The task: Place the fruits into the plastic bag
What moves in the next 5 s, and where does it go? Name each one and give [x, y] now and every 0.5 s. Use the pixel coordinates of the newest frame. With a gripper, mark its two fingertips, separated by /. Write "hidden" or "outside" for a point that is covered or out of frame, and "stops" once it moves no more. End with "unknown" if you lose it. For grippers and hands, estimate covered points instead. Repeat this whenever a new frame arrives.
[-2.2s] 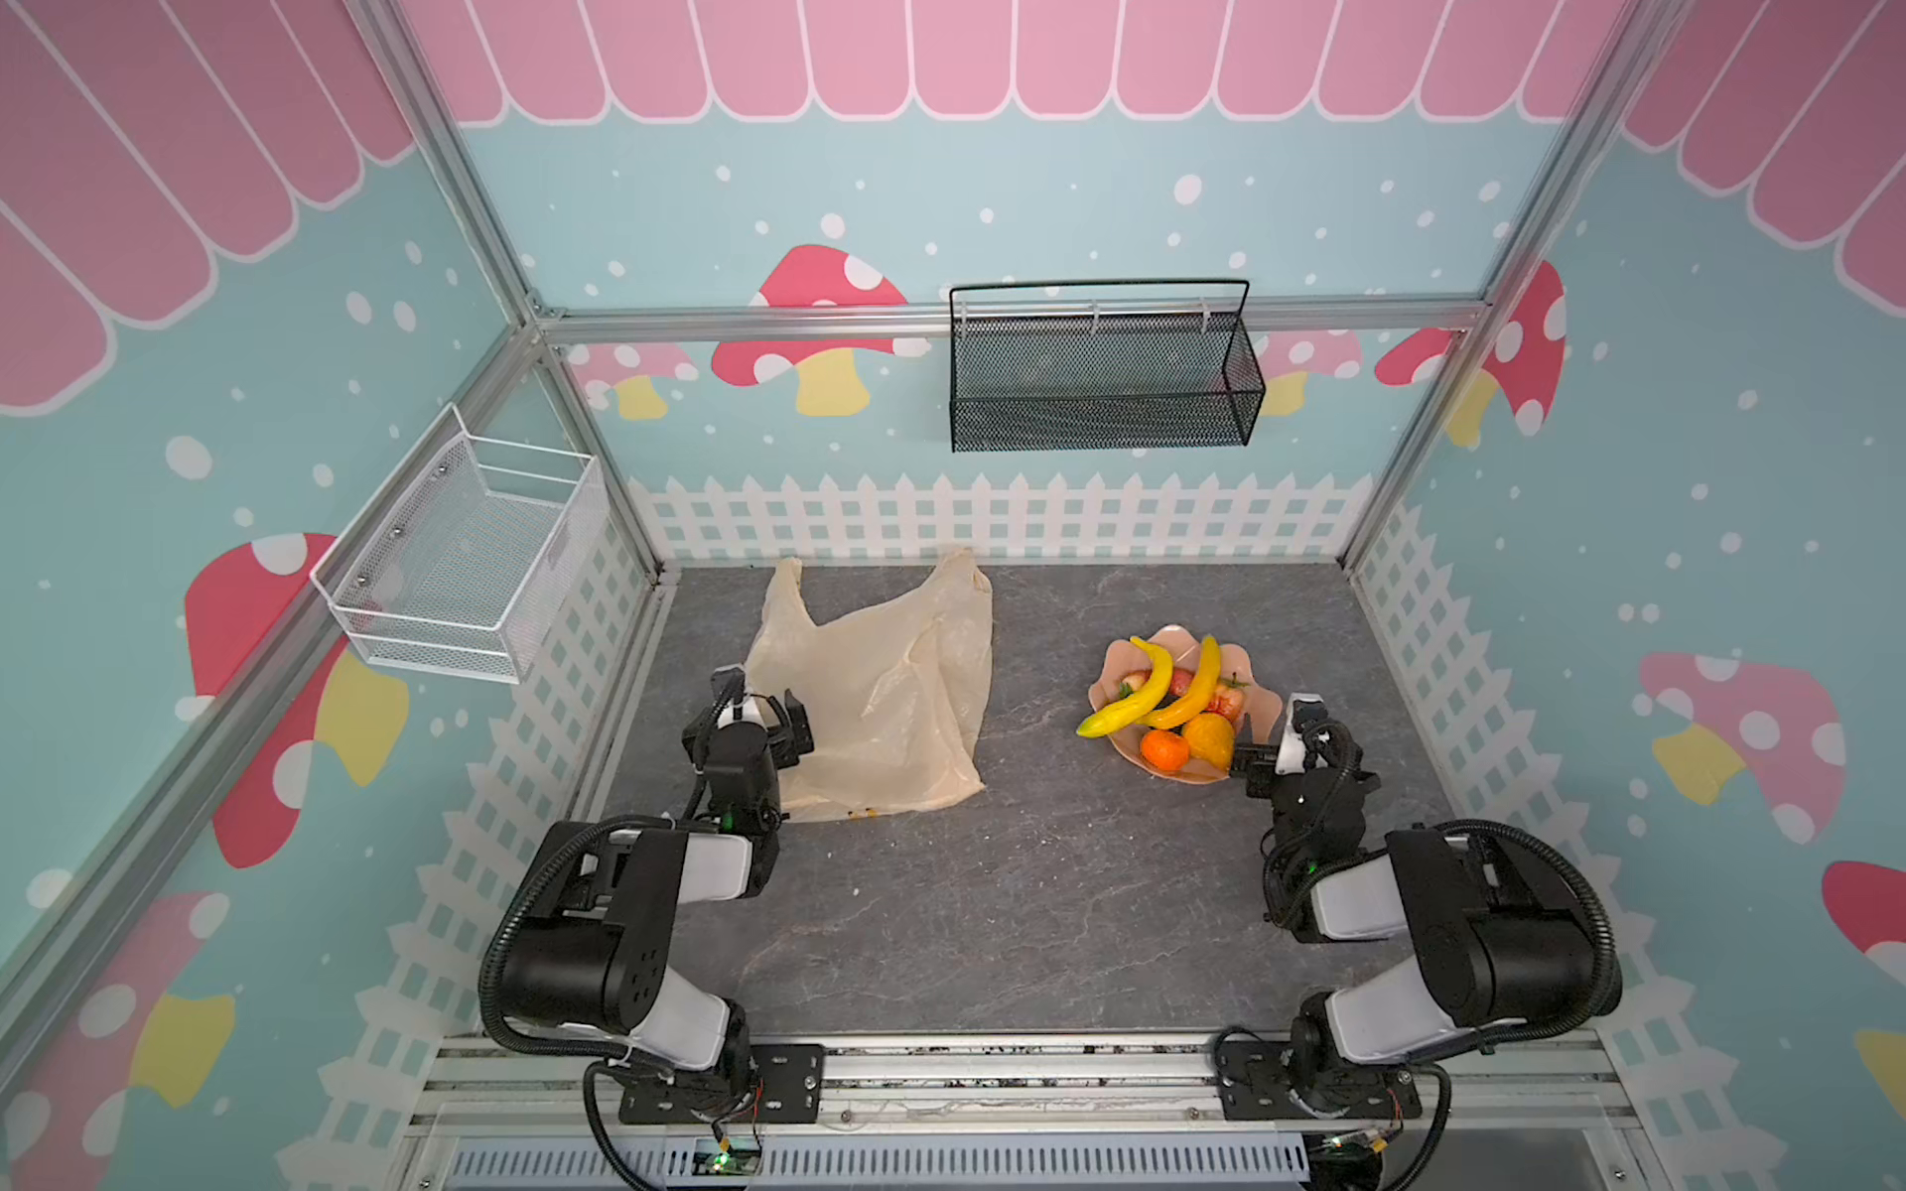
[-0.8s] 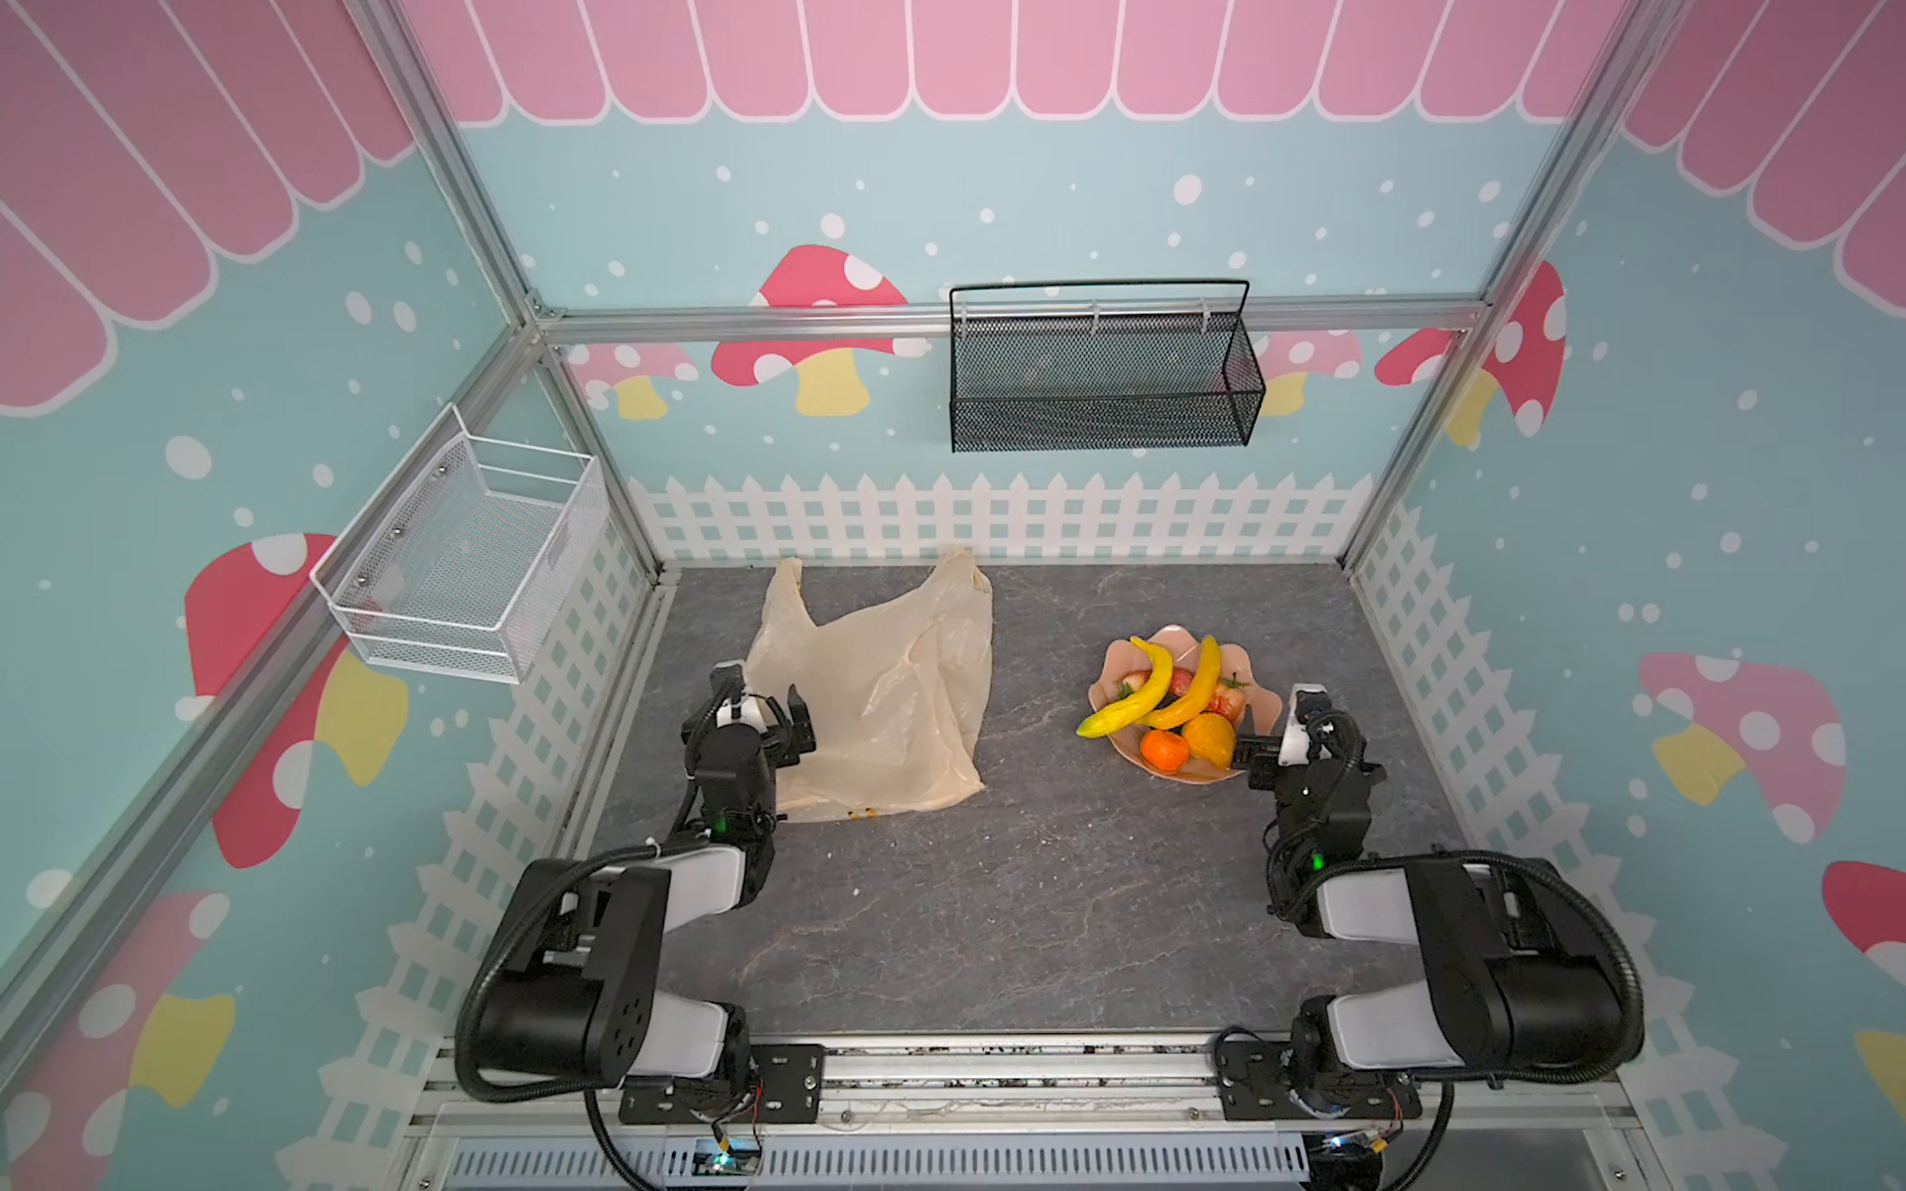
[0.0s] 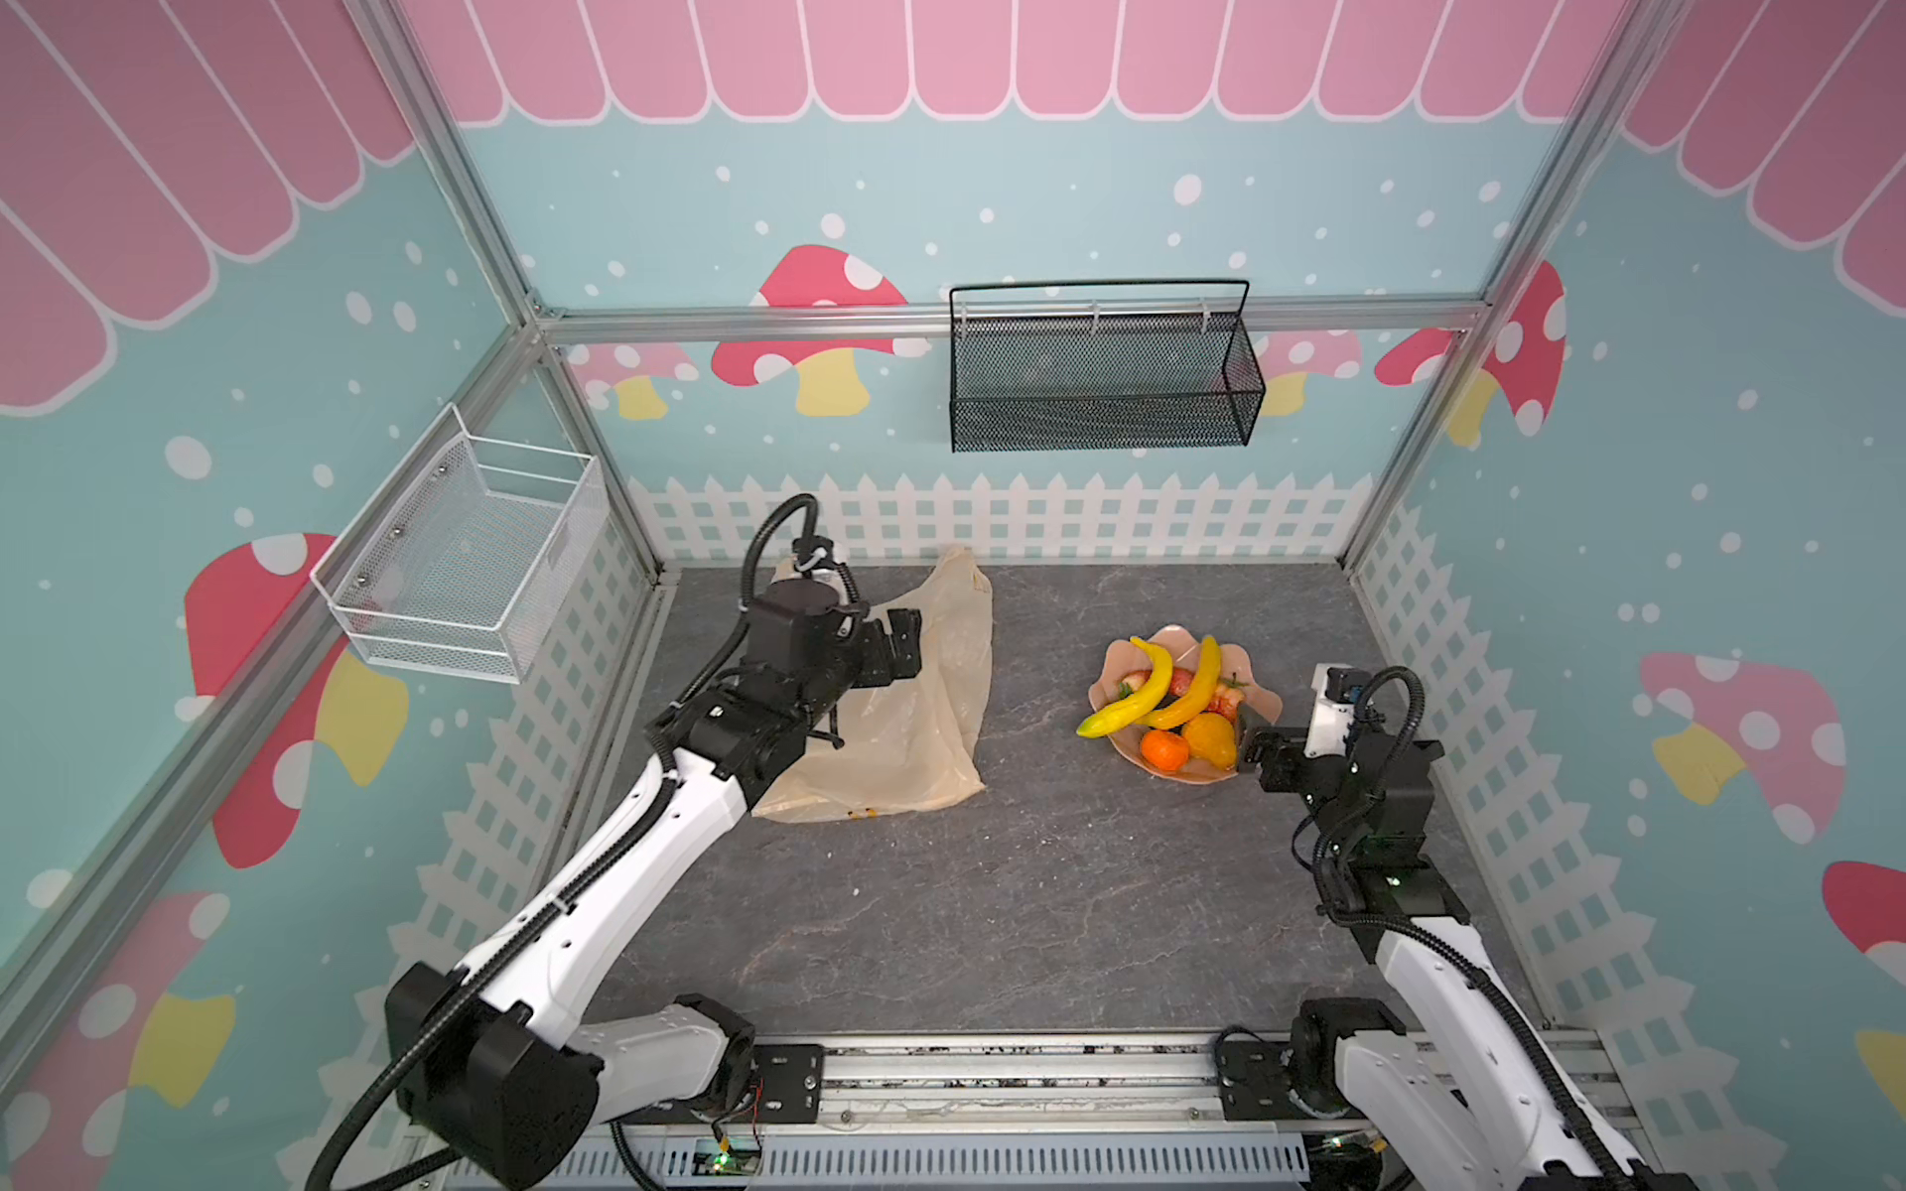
beige plastic bag: [876, 703] [876, 703] [874, 705] [883, 740] [917, 789] [930, 829] [926, 846] [926, 846] [926, 846] [926, 838] [926, 828]
robot's left gripper: [839, 624]/[917, 617] [907, 651]/[973, 648] [911, 677]/[945, 682] [913, 736]/[913, 736] [932, 816]/[933, 817] [885, 789]/[917, 865] [880, 664]/[966, 695] [971, 699]/[1030, 720] [954, 732]/[1006, 757] [952, 756]/[999, 783] [938, 774]/[939, 774]
robot's right gripper: [1240, 705]/[1318, 707] [1191, 700]/[1256, 698] [1198, 694]/[1266, 692] [1198, 638]/[1266, 637] [1197, 630]/[1265, 629] [1201, 637]/[1271, 634] [1203, 641]/[1273, 639] [1202, 657]/[1271, 653] [1196, 680]/[1264, 676] [1190, 675]/[1254, 673] [1186, 675]/[1249, 675]

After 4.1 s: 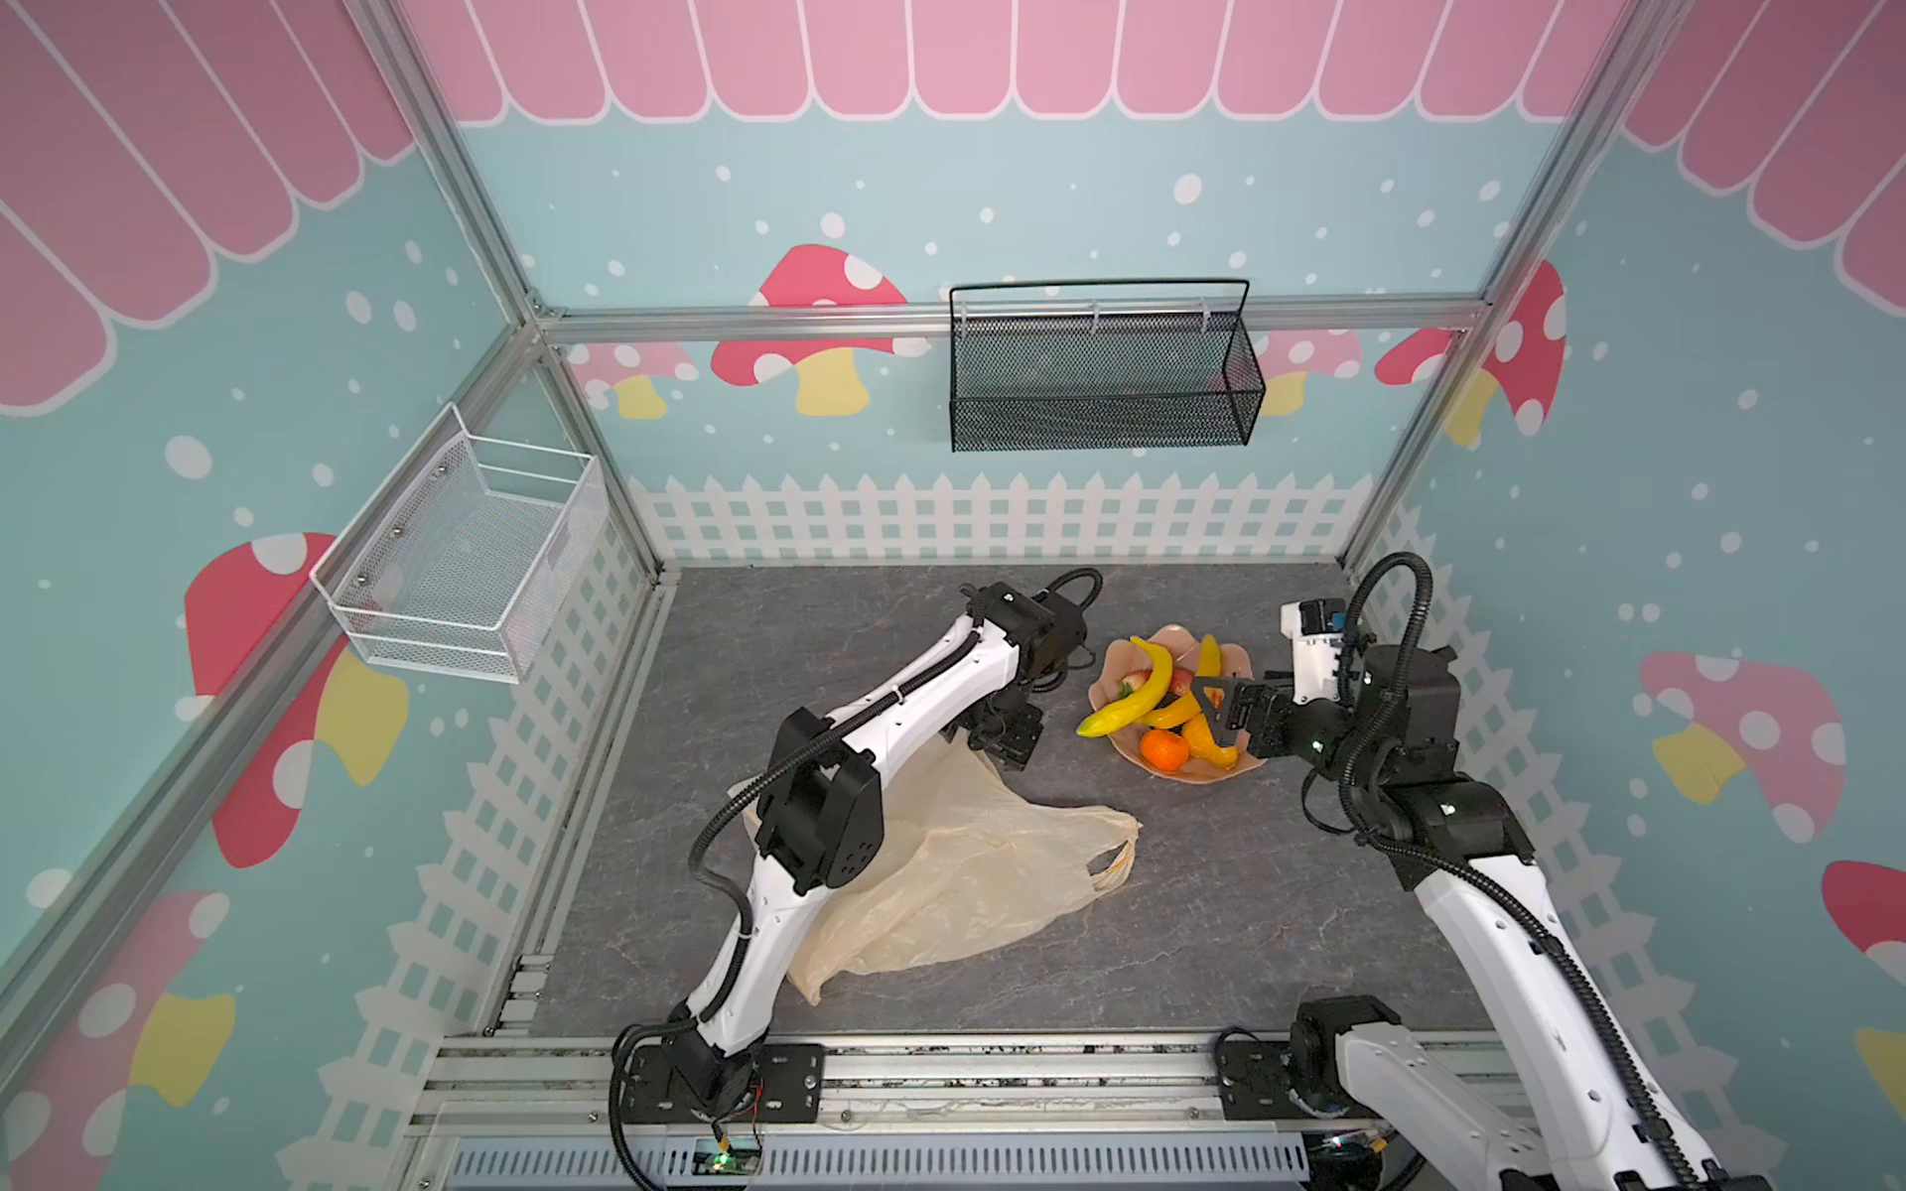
beige plastic bag: [926, 846] [926, 836] [926, 826] [930, 814] [936, 802] [941, 789] [941, 795] stops
robot's left gripper: [954, 741]/[1004, 766] [942, 765]/[982, 791] [932, 752]/[933, 752] [918, 693]/[919, 693] [906, 692]/[907, 693] [907, 689]/[907, 689] [911, 697]/[912, 697] stops
robot's right gripper: [1195, 682]/[1262, 678] [1189, 673]/[1254, 671] [1186, 674]/[1248, 675] [1137, 696]/[1187, 695] [1063, 745]/[1103, 733] [1072, 728]/[1129, 724] [1147, 676]/[1211, 693] [1170, 670]/[1228, 690] [1184, 688]/[1228, 704] [1181, 686]/[1215, 699] [1185, 687]/[1207, 696]

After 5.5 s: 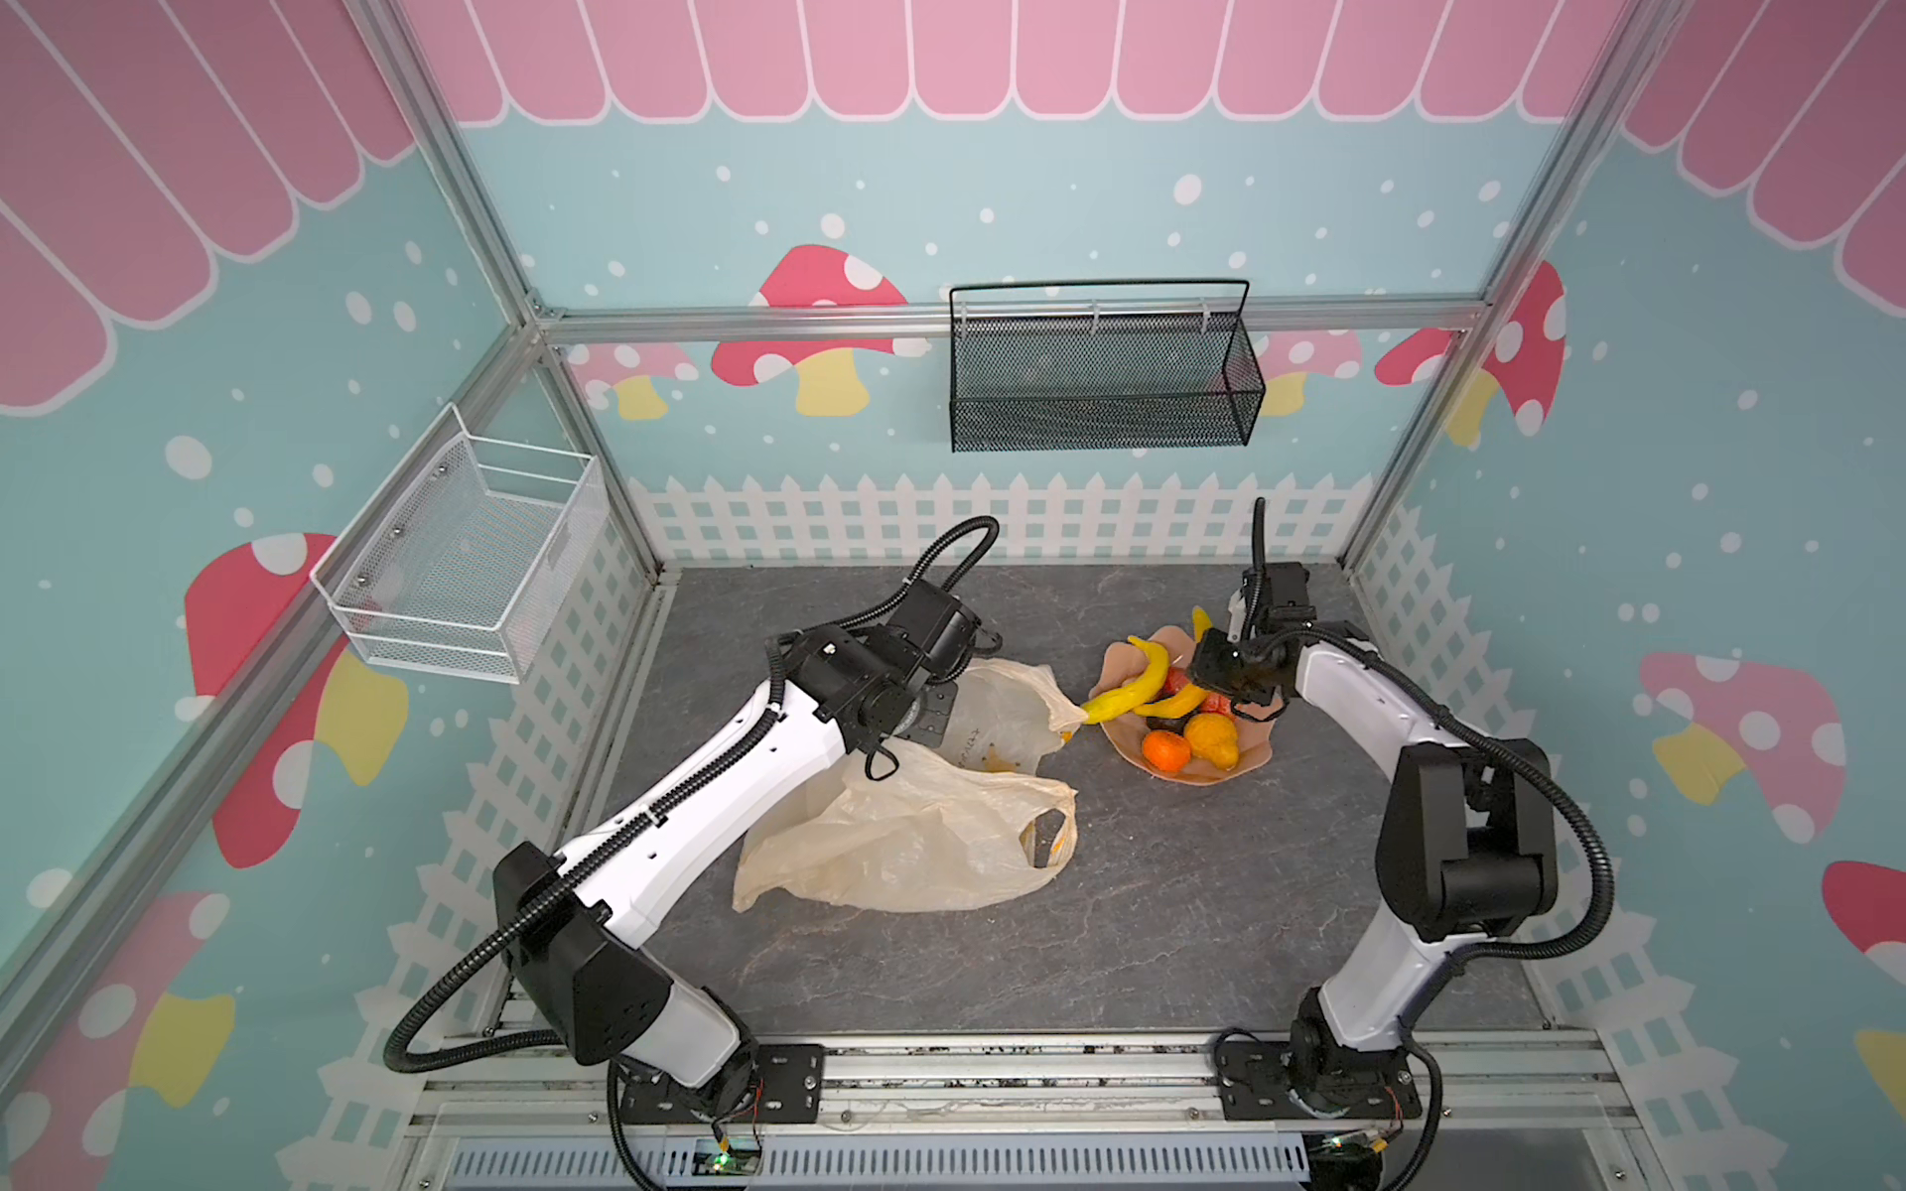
golden yellow banana: [1197, 676] [1206, 643] [1215, 578] [1137, 628] [1073, 715] [1055, 762] [1036, 800] [1009, 813] [992, 816] hidden [935, 828]
robot's left gripper: [909, 701]/[910, 701] [910, 702]/[911, 702] [910, 702]/[911, 703] [911, 705]/[912, 706] [914, 703]/[915, 703] [925, 699]/[926, 699] [936, 695]/[937, 695] [941, 699]/[942, 699] [953, 702]/[954, 702] [968, 715]/[969, 715] [966, 723]/[967, 723]
robot's right gripper: [1191, 671]/[1210, 679] [1208, 638]/[1227, 647] [1209, 583]/[1229, 585] [1134, 647]/[1153, 640] [1067, 718]/[1086, 708] [1048, 770]/[1067, 757] [1026, 804]/[1043, 792] [988, 802]/[1003, 791] [953, 799]/[968, 791] [929, 796]/[943, 793] [915, 796]/[927, 797]

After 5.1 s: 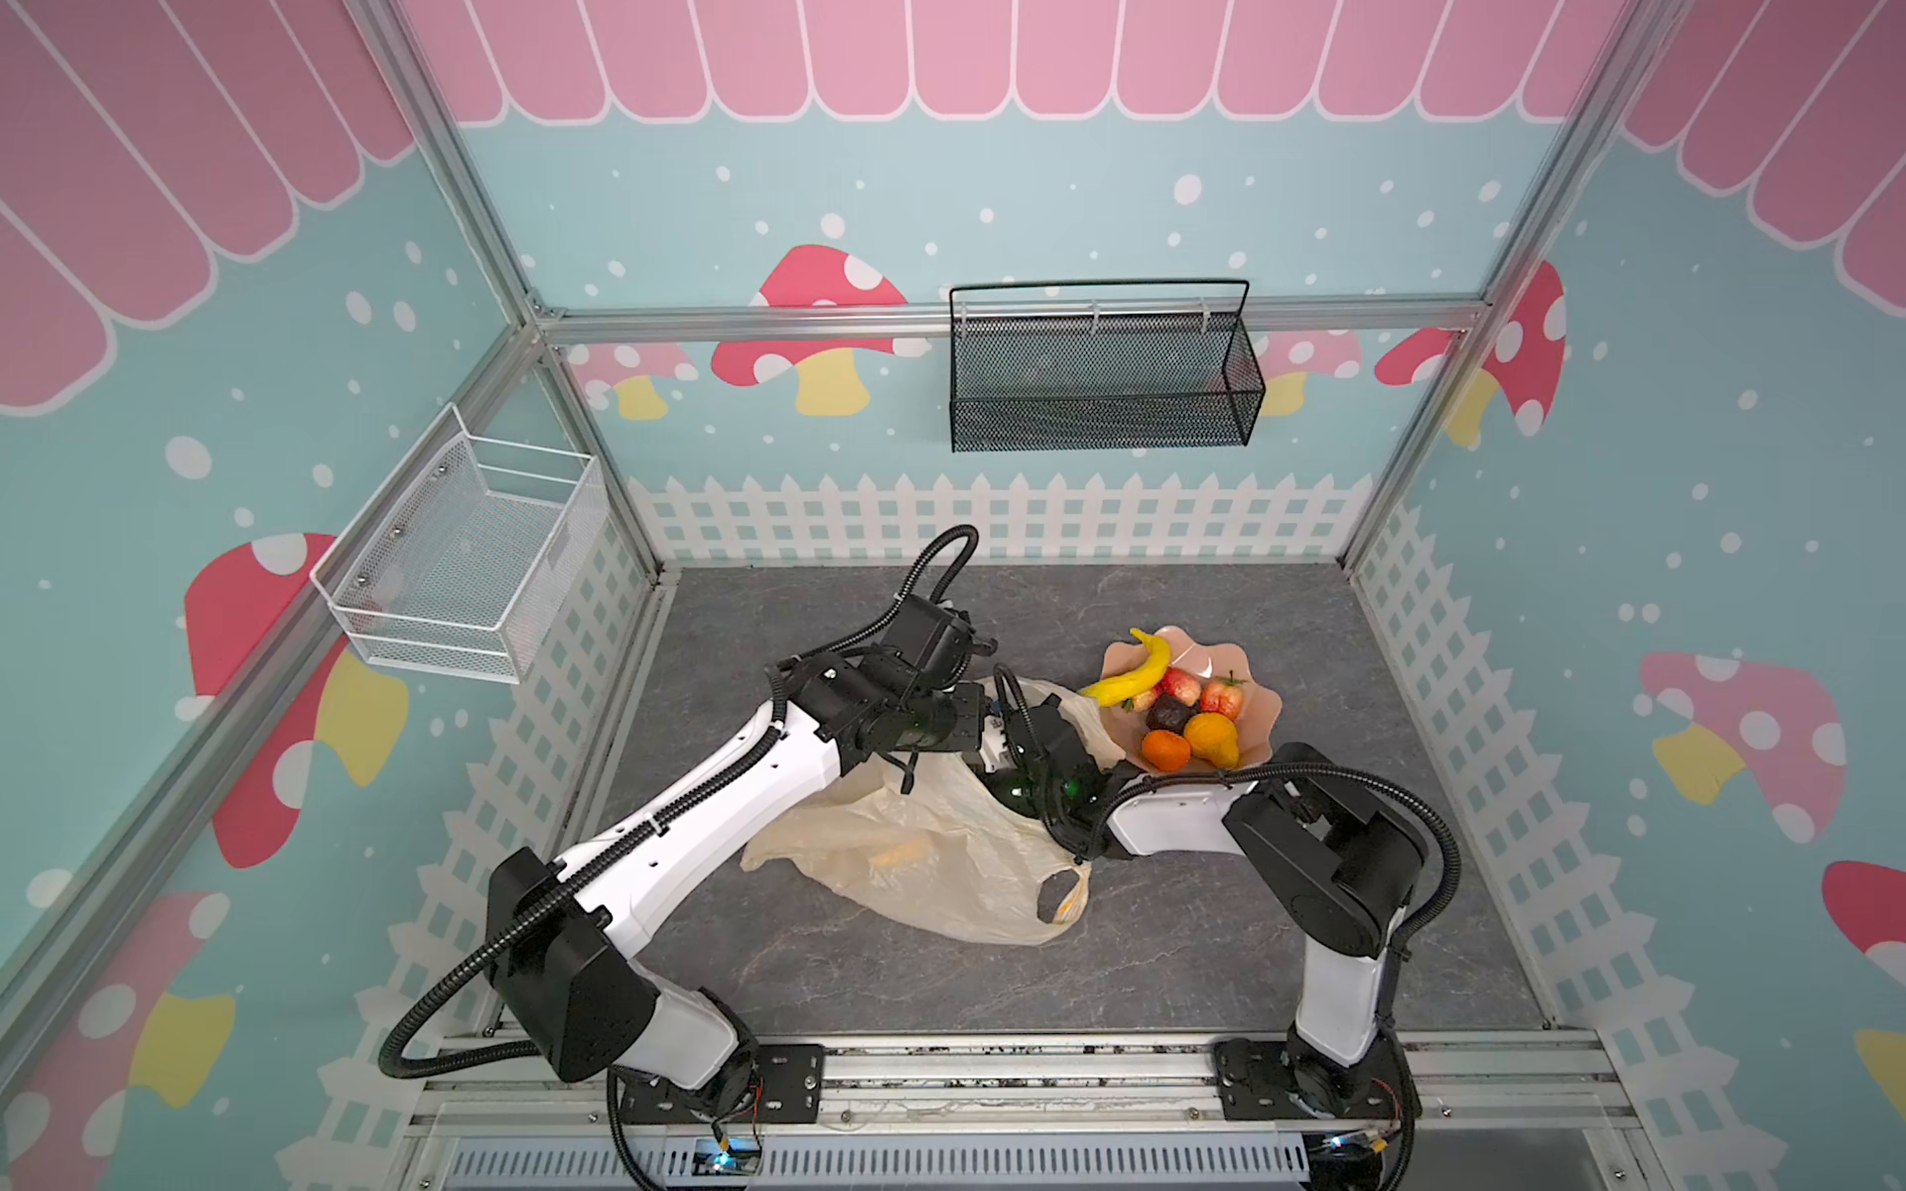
robot's right gripper: [914, 798]/[926, 799] [899, 797]/[924, 801] [919, 786]/[950, 789] [946, 785]/[985, 777] [979, 769]/[1023, 750] [1041, 727]/[1088, 722] [1074, 694]/[1116, 705] [1101, 691]/[1138, 718] [1125, 656]/[1159, 686] [1130, 667]/[1165, 693] [1138, 674]/[1159, 689]

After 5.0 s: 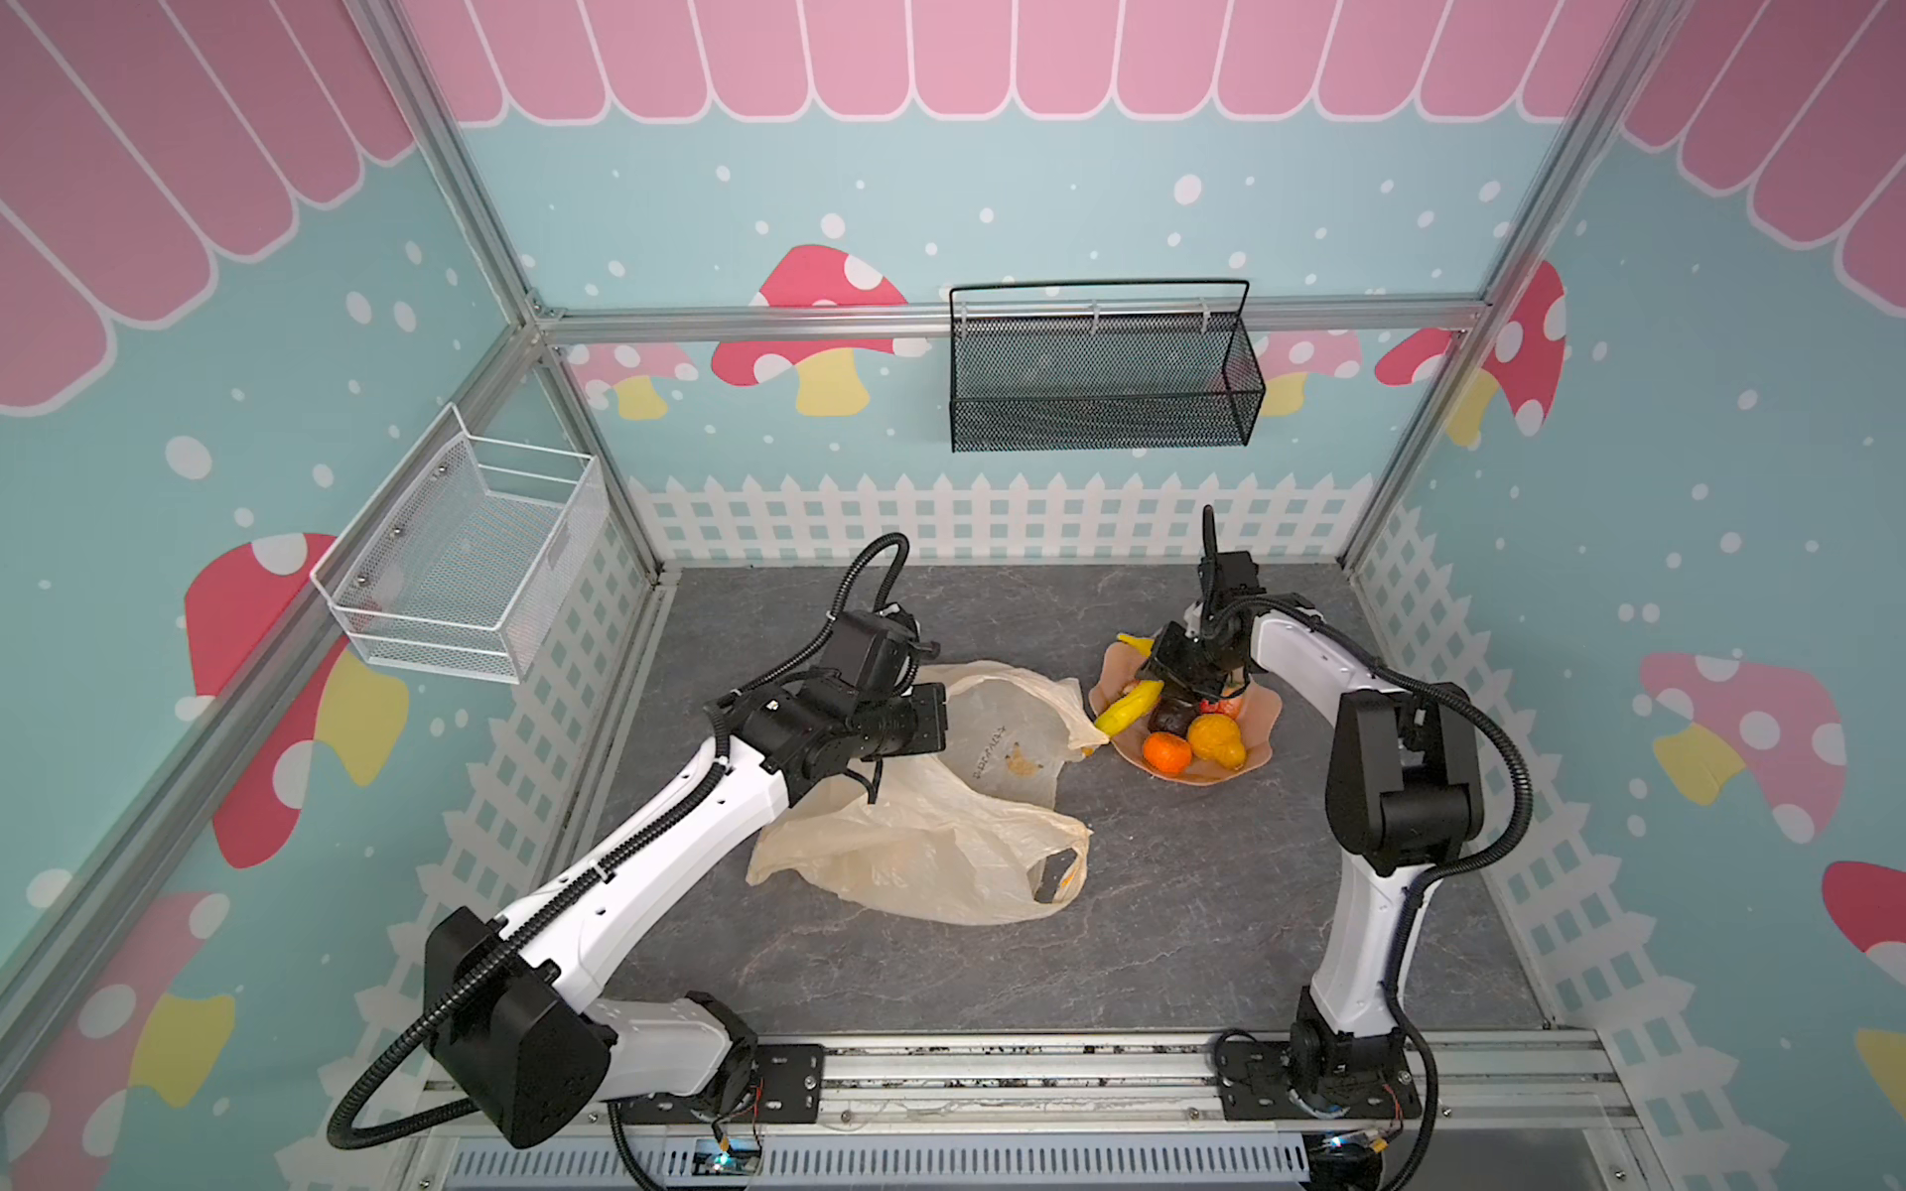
bright yellow banana: [1147, 688] [1150, 679] [1179, 581] [1209, 536] [1153, 587] [1087, 694] [1061, 766] [1048, 812] [1031, 834] [997, 820] [972, 813]
robot's right gripper: [1139, 675]/[1158, 689] [1145, 664]/[1162, 676] [1176, 564]/[1193, 576] [1207, 519]/[1225, 528] [1142, 569]/[1159, 568] [1083, 678]/[1101, 670] [1049, 756]/[1070, 746] [1035, 796]/[1056, 786] [1021, 822]/[1040, 812] [971, 794]/[990, 784] [947, 791]/[965, 784]

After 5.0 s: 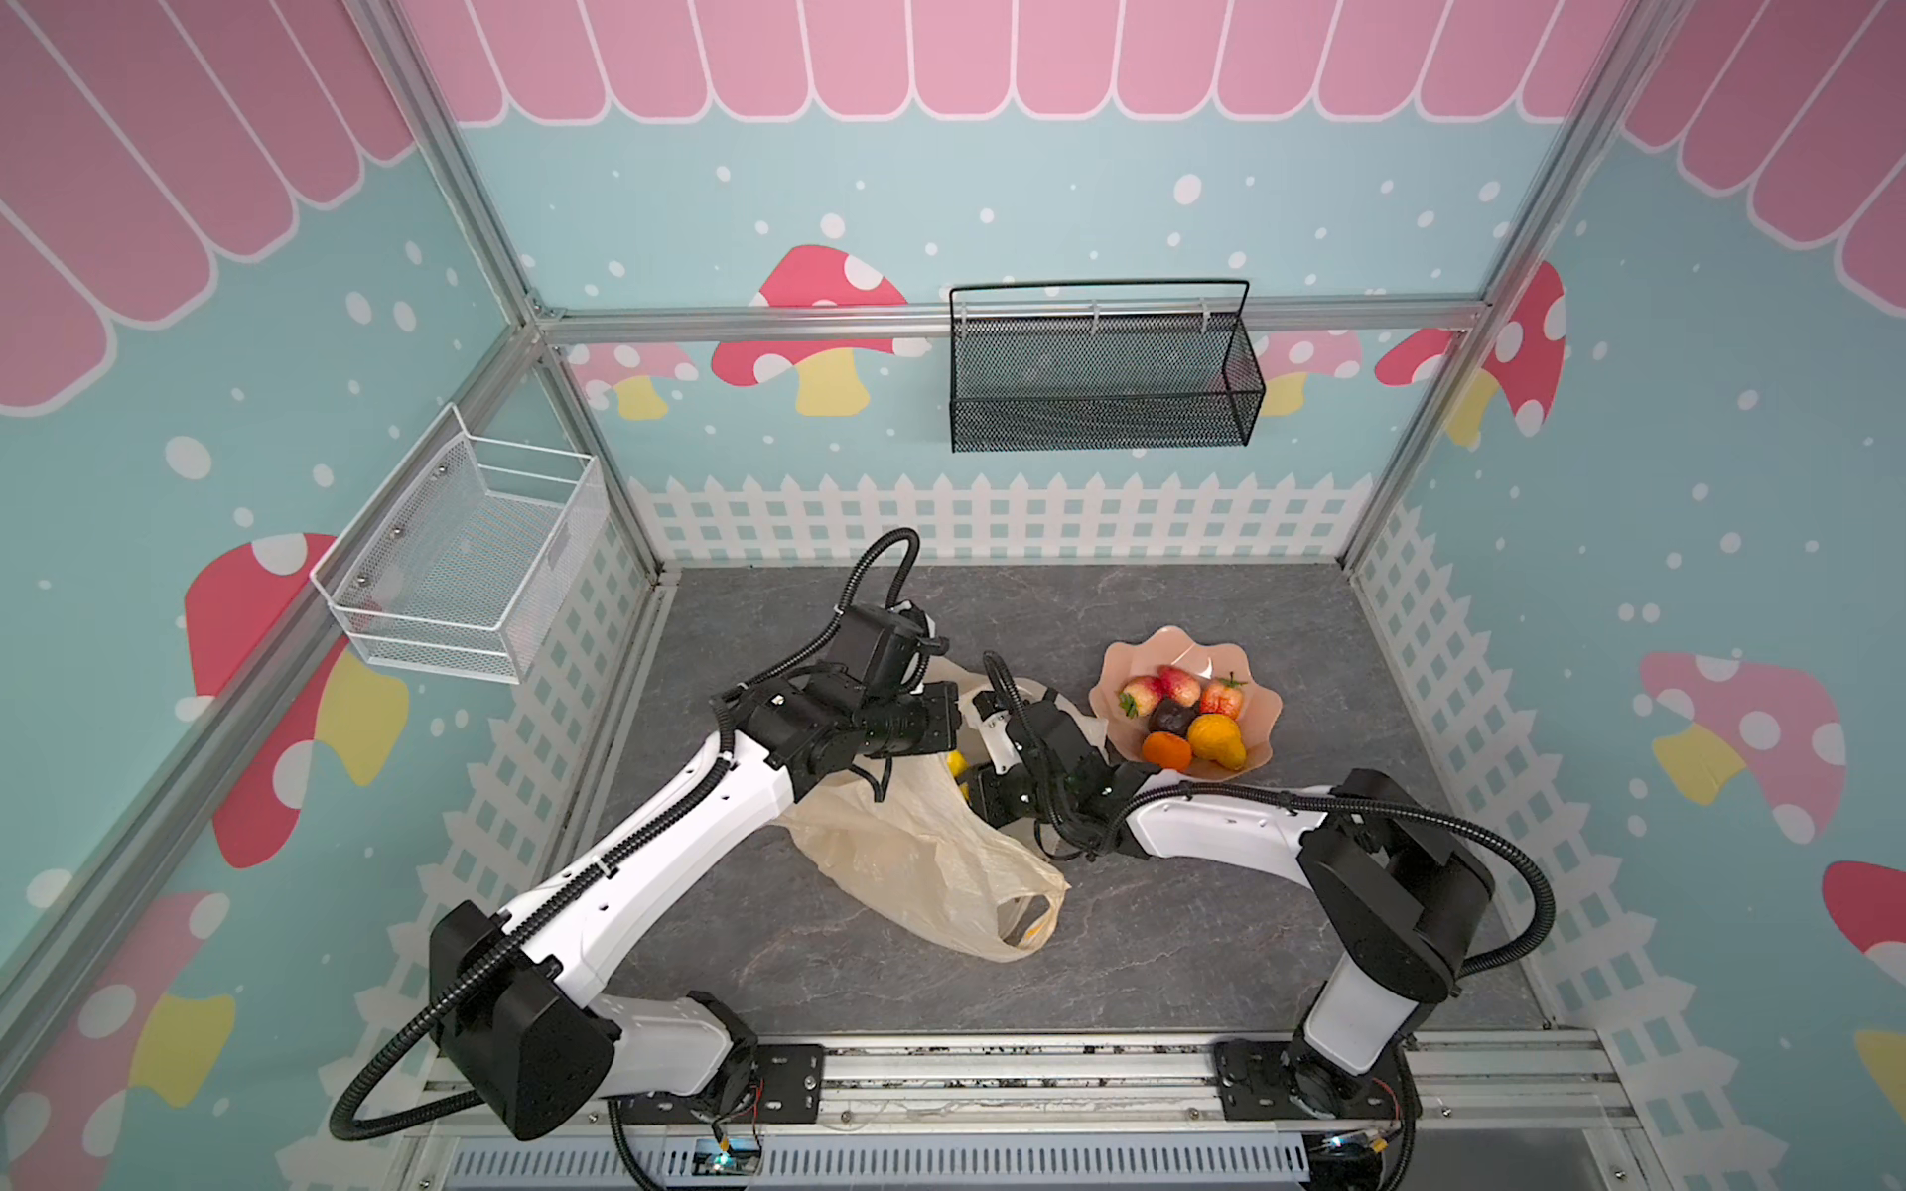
bright yellow banana: [971, 813] [953, 825] [924, 835] [909, 839] [897, 845] [885, 854] stops
robot's right gripper: [947, 788]/[964, 782] [932, 789]/[948, 789] [904, 792]/[917, 796] [892, 791]/[914, 800] [900, 788]/[934, 800] [919, 796]/[959, 804] [958, 793]/[1002, 783] [1024, 759]/[1081, 730] [1090, 717]/[1155, 705] [1136, 736]/[1199, 741] [1145, 751]/[1198, 759]

